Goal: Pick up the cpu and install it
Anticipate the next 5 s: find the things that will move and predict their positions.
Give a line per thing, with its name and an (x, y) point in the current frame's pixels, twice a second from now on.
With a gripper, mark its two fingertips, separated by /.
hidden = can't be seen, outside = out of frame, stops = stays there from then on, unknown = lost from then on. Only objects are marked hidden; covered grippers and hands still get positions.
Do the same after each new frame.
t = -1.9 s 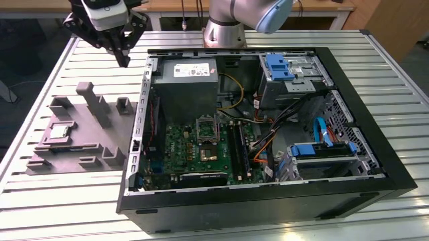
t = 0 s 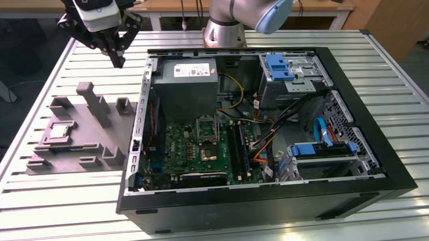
gripper: (121, 69)/(121, 69) (120, 69)/(119, 69) (119, 69)/(118, 69) (118, 69)/(117, 69) (117, 69)/(117, 69) (116, 69)/(116, 69) (115, 70)/(115, 70) (114, 70)/(114, 70) stops

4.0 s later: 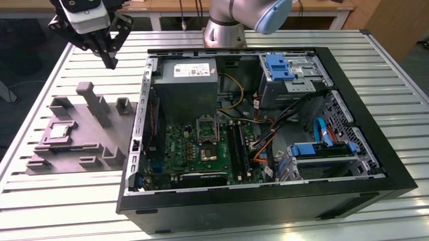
gripper: (113, 70)/(113, 70) (112, 70)/(112, 70) (111, 70)/(111, 70) (110, 70)/(110, 70) (109, 70)/(109, 70) (108, 71)/(108, 71) (107, 71)/(106, 71) (105, 71)/(105, 71) (104, 71)/(104, 71) stops

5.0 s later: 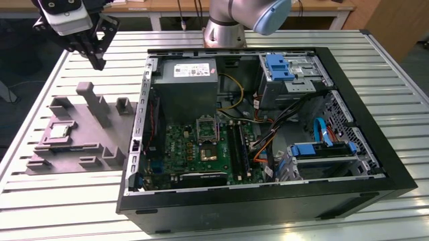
gripper: (101, 71)/(101, 71) (100, 72)/(100, 72) (99, 72)/(98, 72) (97, 72)/(96, 72) (95, 72)/(94, 72) (92, 72)/(92, 72) (89, 73)/(89, 73) (85, 73)/(85, 73) (83, 73)/(82, 73) (80, 74)/(80, 74) (78, 74)/(78, 74)

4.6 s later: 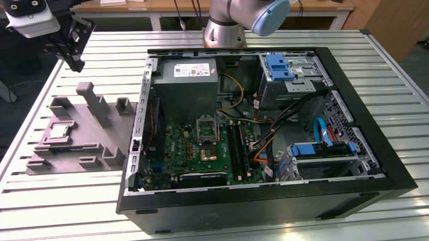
gripper: (80, 74)/(80, 74) (78, 74)/(77, 74) (76, 74)/(75, 74) (73, 74)/(73, 74) (71, 75)/(71, 75) (69, 75)/(69, 75) (67, 75)/(67, 75) (65, 75)/(65, 75) stops

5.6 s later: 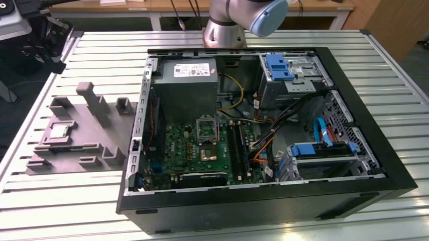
gripper: (61, 76)/(61, 76) (60, 76)/(60, 76) (59, 76)/(59, 76) (58, 77)/(58, 77) (57, 77)/(57, 77) (56, 78)/(56, 78) (55, 78)/(55, 78) (54, 78)/(53, 78) (53, 78)/(52, 78) stops

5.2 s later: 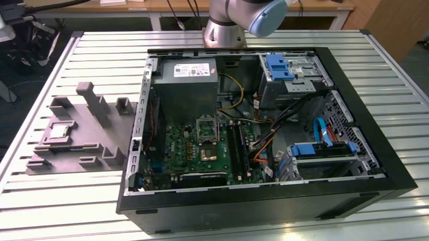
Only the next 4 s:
gripper: (47, 79)/(47, 79) (40, 80)/(40, 80) (33, 81)/(32, 81) (25, 81)/(24, 81) (18, 82)/(18, 82) (18, 82)/(17, 82) (18, 82)/(17, 82) (18, 82)/(17, 82) (23, 82)/(12, 82)

